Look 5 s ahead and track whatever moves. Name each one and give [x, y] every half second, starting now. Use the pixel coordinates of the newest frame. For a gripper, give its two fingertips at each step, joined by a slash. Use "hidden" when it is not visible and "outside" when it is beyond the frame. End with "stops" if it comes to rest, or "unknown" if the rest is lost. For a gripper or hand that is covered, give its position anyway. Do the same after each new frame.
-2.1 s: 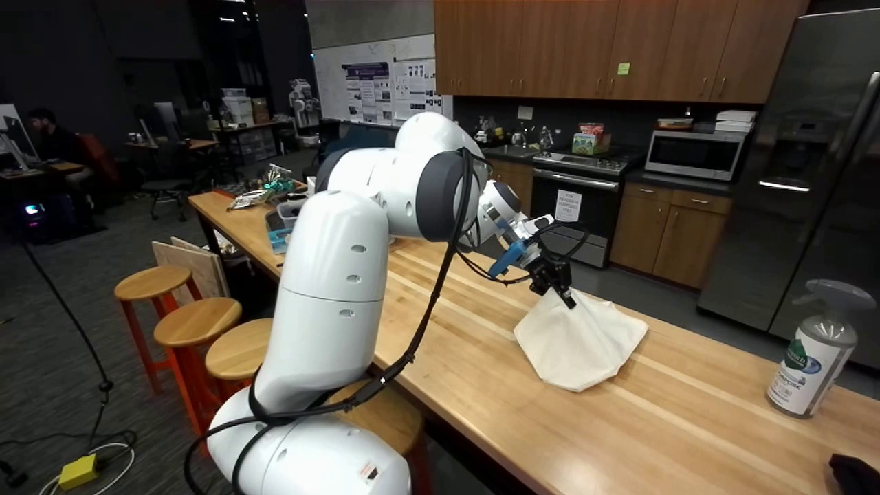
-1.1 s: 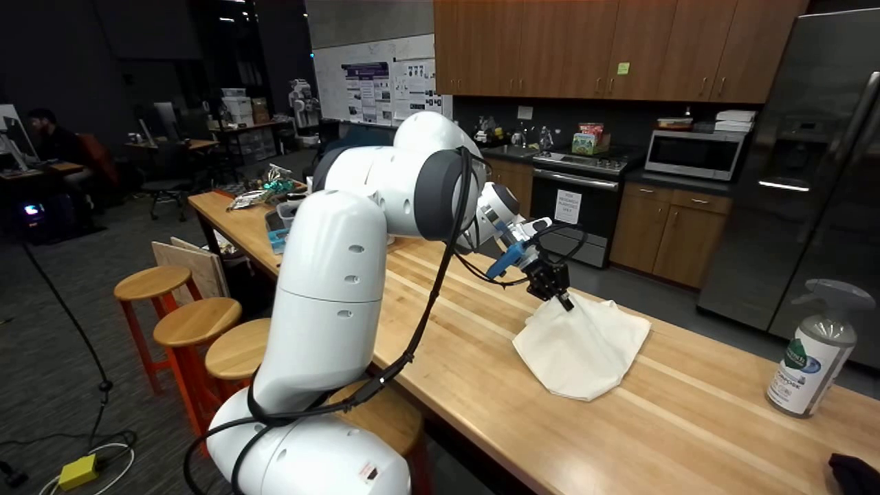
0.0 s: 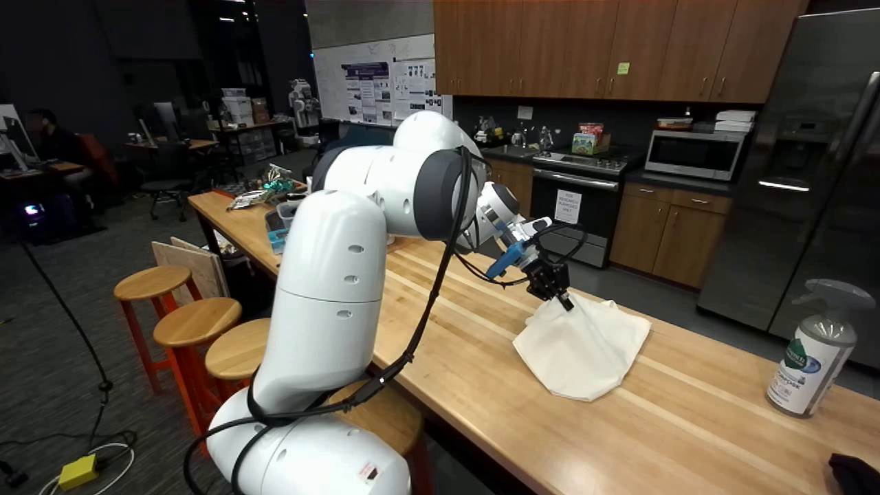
gripper: [572, 308]/[569, 310] [560, 298]/[549, 305] [537, 292]/[515, 305] [593, 289]/[566, 305] [607, 264]/[579, 281] [591, 300]/[562, 317] [563, 320]/[534, 337] [555, 329]/[526, 348] [566, 368]/[534, 387] [571, 371]/[539, 391] [574, 358]/[544, 377]

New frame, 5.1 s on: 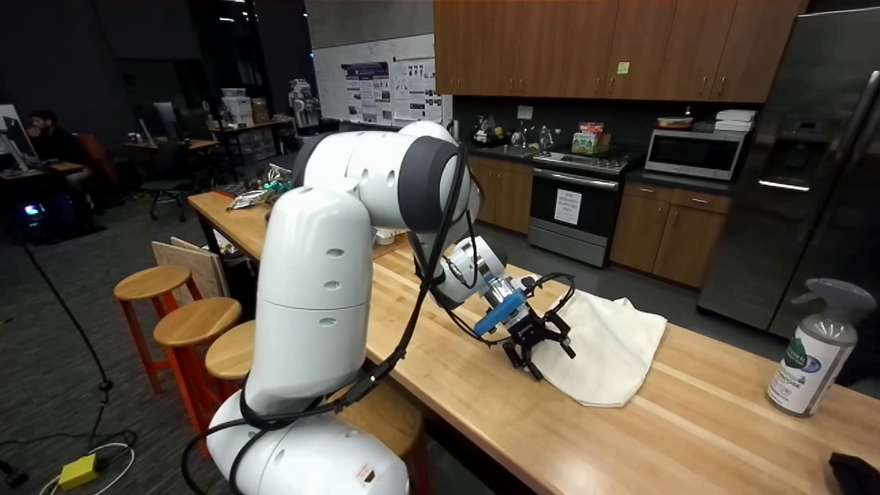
gripper: [574, 358]/[544, 377] [574, 357]/[543, 377] [548, 338]/[520, 360] [554, 329]/[528, 351] [612, 351]/[581, 375] [621, 360]/[589, 385] [563, 323]/[538, 346] [560, 316]/[537, 338] [570, 317]/[548, 339] [570, 312]/[548, 334] [588, 310]/[566, 334]

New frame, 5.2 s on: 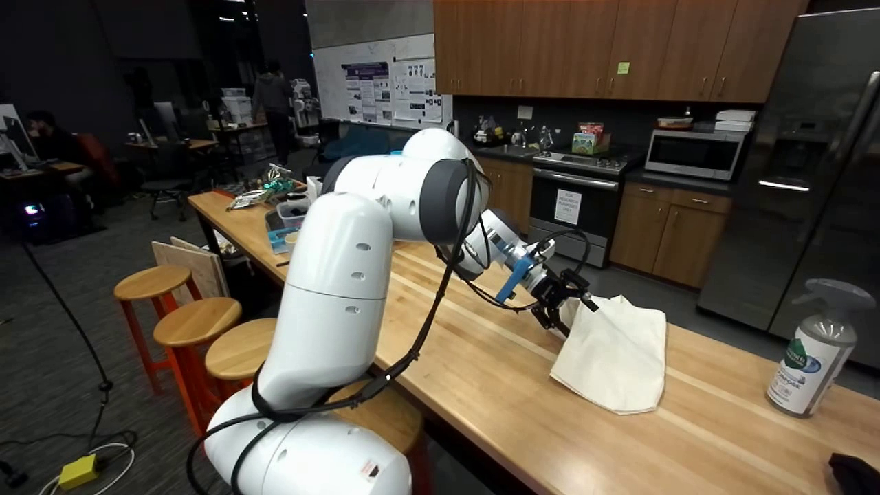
white cloth: [612, 352] [621, 358] [622, 359] [622, 359] [624, 359] [624, 358] [619, 352] [584, 319] [523, 282] [500, 273] [507, 284]
gripper: [597, 310]/[574, 334] [602, 329]/[577, 354] [602, 330]/[577, 355] [602, 330]/[577, 355] [597, 335]/[583, 349] [586, 338]/[585, 338] [582, 337]/[582, 338] [562, 275]/[562, 275] [503, 237]/[503, 237] [480, 234]/[480, 234] [498, 253]/[498, 253]

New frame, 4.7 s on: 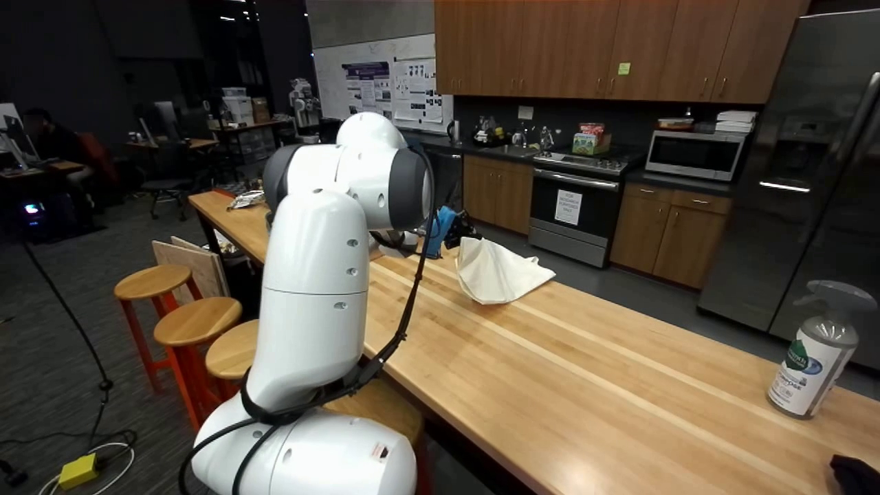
white cloth: [498, 272] [511, 290] [531, 315] [537, 320] [545, 325] [555, 327] [556, 316] [557, 306] [532, 312] [508, 319] [513, 313]
gripper: [481, 237]/[481, 237] [510, 260]/[509, 260] [542, 280]/[542, 281] [543, 308]/[543, 309] [550, 339]/[550, 338] [591, 353]/[591, 353] [658, 333]/[657, 333] [583, 300]/[583, 299] [495, 314]/[495, 313] [497, 339]/[496, 339] [555, 337]/[555, 337]

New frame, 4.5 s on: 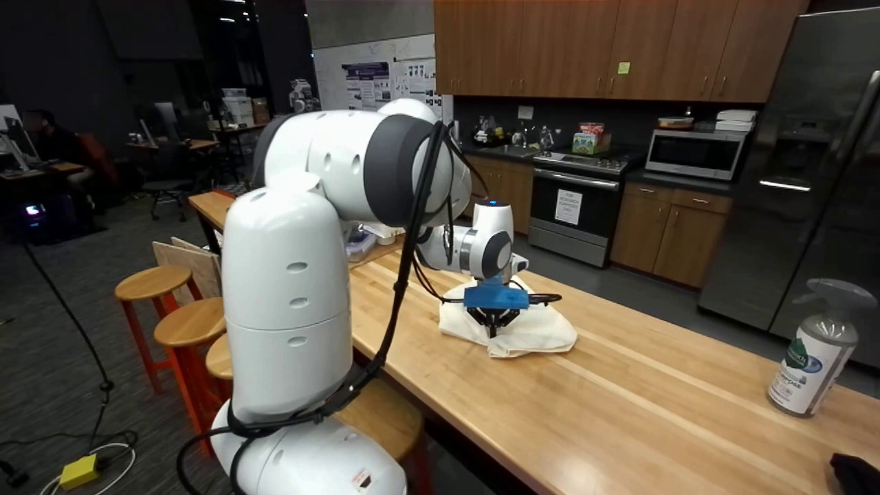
white cloth: [507, 319] [513, 313] [518, 308] [464, 287] [458, 287] [466, 296] [474, 309] [480, 320] [484, 329] [511, 346] [570, 386]
gripper: [494, 337]/[494, 337] [553, 338]/[552, 338] [541, 307]/[540, 307] [475, 289]/[475, 289] [467, 290]/[467, 290] [478, 312]/[478, 312] [486, 327]/[486, 327] [487, 341]/[486, 341] [482, 347]/[482, 348] [515, 365]/[515, 365] [570, 417]/[569, 417]

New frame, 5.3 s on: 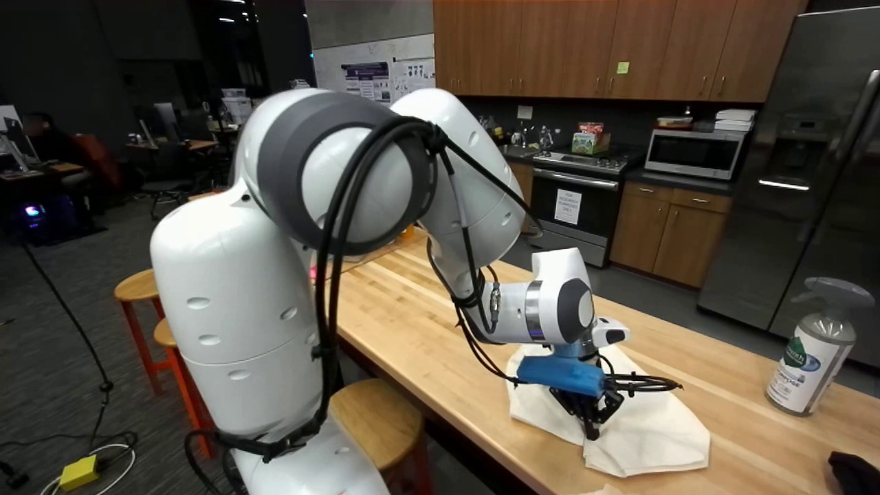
white cloth: [609, 412] [562, 361] [522, 320] [511, 311] [522, 311] [532, 311] [523, 303] [480, 286] [500, 288] [496, 281] [488, 272]
gripper: [596, 437]/[595, 437] [570, 379]/[569, 379] [509, 336]/[509, 336] [523, 334]/[523, 335] [588, 368]/[587, 369] [584, 363]/[584, 363] [520, 321]/[520, 321] [481, 301]/[481, 301] [506, 305]/[506, 305] [510, 303]/[509, 303] [489, 286]/[489, 286]

